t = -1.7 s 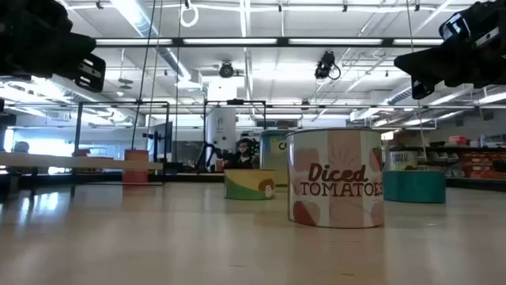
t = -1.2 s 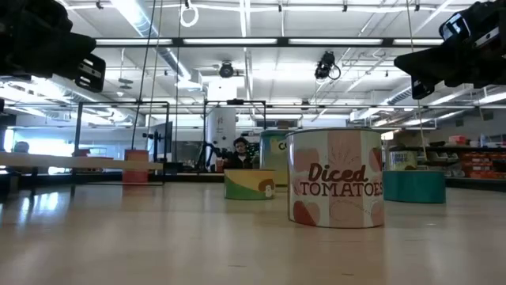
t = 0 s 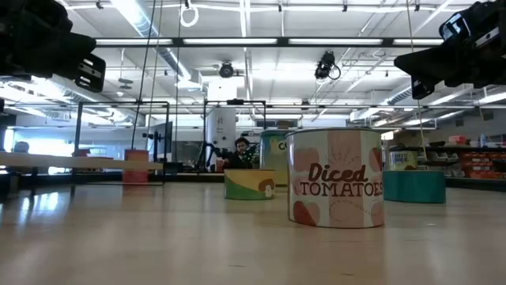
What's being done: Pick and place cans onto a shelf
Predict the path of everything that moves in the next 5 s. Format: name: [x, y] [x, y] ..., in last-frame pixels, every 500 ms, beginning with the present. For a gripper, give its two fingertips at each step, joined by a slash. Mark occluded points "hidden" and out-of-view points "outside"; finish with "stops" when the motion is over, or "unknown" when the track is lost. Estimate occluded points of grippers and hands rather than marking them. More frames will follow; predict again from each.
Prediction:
red and white can: [136, 167] [136, 167] [136, 167] [136, 167] [136, 167] [136, 167] [136, 167] [138, 167] [145, 151] [158, 101] [136, 85]
robot's left gripper: [94, 46]/[90, 44] [94, 45]/[90, 43] [119, 28]/[117, 26] [173, 9]/[173, 9] [154, 74]/[162, 73] [134, 132]/[158, 131] [128, 148]/[155, 148] [123, 158]/[151, 159] [137, 159]/[159, 160] [156, 114]/[175, 113] [135, 59]/[155, 55]

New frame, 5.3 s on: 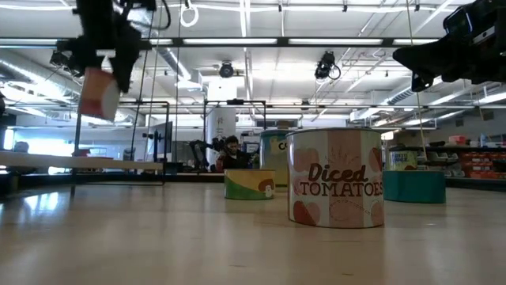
red and white can: [100, 94] [81, 134] [78, 134] stops
robot's left gripper: [102, 92]/[124, 94] [85, 128]/[110, 133] [76, 128]/[103, 131] [71, 130]/[104, 133] [101, 86]/[132, 82] [183, 19]/outside outside outside outside outside outside
robot's right gripper: [394, 55]/[393, 56] [393, 54]/[392, 56] [393, 49]/[392, 50] [393, 49]/[392, 50] [393, 49]/[392, 50] [393, 22]/[392, 25] [377, 13]/[376, 14] [347, 1]/[347, 7] [344, 33]/[353, 55] [371, 103]/[407, 100] [380, 136]/[414, 136]

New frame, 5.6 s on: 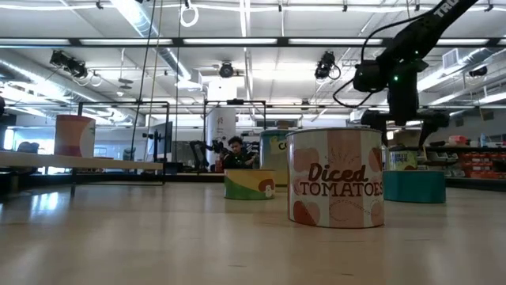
green can with red swirl pattern: [403, 169] [398, 167] [387, 167] [378, 171] [392, 173] [397, 172] [402, 172] [386, 161] [279, 87] [187, 81] [177, 112]
robot's right gripper: [387, 146]/[419, 149] [383, 158]/[412, 162] [371, 160]/[401, 161] [356, 162]/[387, 168] [344, 149]/[372, 152] [402, 163]/[390, 160] [380, 177]/[381, 172] [367, 176]/[378, 174] [258, 74]/[270, 82] [163, 61]/[186, 80] [126, 128]/[155, 139]

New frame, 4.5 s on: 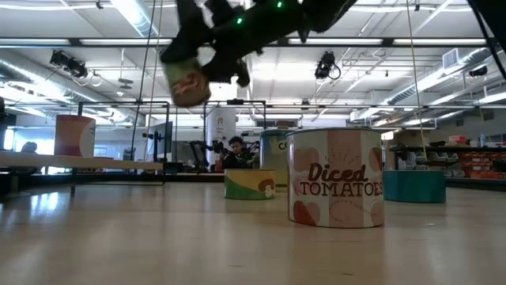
green can with red swirl pattern: [187, 81] [177, 112] [167, 143] [161, 162] [161, 162] [161, 162] [164, 162] [171, 163] [167, 126] [139, 126] [131, 136]
robot's left gripper: outside outside outside [135, 53]/[135, 32] [142, 107]/[132, 94] [141, 137]/[129, 128] [166, 150]/[161, 144] [187, 145]/[181, 140] [176, 128]/[167, 124] [143, 107]/[146, 105] [134, 129]/[145, 127]
robot's right gripper: [163, 61]/[186, 80] [126, 128]/[155, 139] [137, 128]/[171, 136] [217, 15]/[239, 38] outside/[292, 14] outside/[290, 13] outside outside outside outside outside

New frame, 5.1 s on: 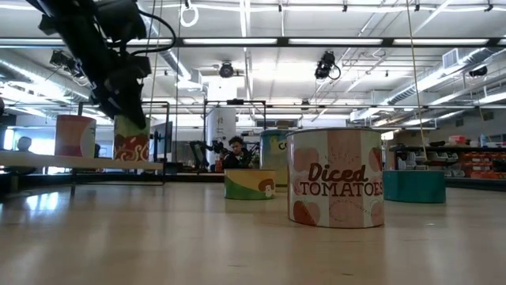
blue and yellow carrots can: [280, 160] [280, 160] [280, 160] [279, 160] [271, 160] [250, 158] [240, 158] [230, 158] [224, 158] stops
robot's left gripper: [133, 130]/[144, 127] [132, 121]/[142, 118] [146, 84]/[154, 74] [166, 36]/[161, 5] [119, 47]/[114, 8] [136, 7]/outside outside [169, 51]/[154, 18] [195, 139]/[188, 128] [180, 167]/[170, 163] [205, 140]/[199, 129]
robot's right gripper: outside outside/[273, 0] [281, 28]/[303, 44] [303, 120]/[314, 110] [271, 141]/[283, 144] [278, 123]/[288, 126] [231, 114]/[252, 130] [264, 25]/[280, 51] [301, 4]/[315, 31] [310, 17]/[323, 41] [311, 17]/[324, 41]

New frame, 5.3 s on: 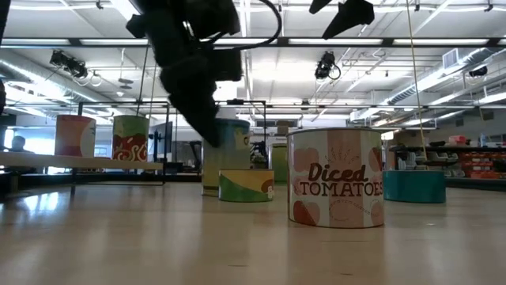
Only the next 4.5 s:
blue and yellow carrots can: [226, 158] [172, 136] [117, 114] [62, 92] [38, 116] [33, 121] [28, 121] [24, 121] stops
robot's left gripper: [220, 150]/[218, 145] [240, 148]/[241, 144] [194, 75]/[190, 59] [80, 90]/[74, 80] [53, 116]/[48, 113] [53, 116]/[44, 113] [46, 117]/[31, 112] [50, 101]/[34, 91] [145, 24]/outside [169, 21]/outside
robot's right gripper: [312, 13]/[324, 38] outside/[328, 29] outside/[327, 27] outside/[321, 18] outside/[318, 12] outside/[313, 6] outside/[291, 33] [238, 7]/[260, 44] [255, 52]/[282, 68] [270, 112]/[286, 115]

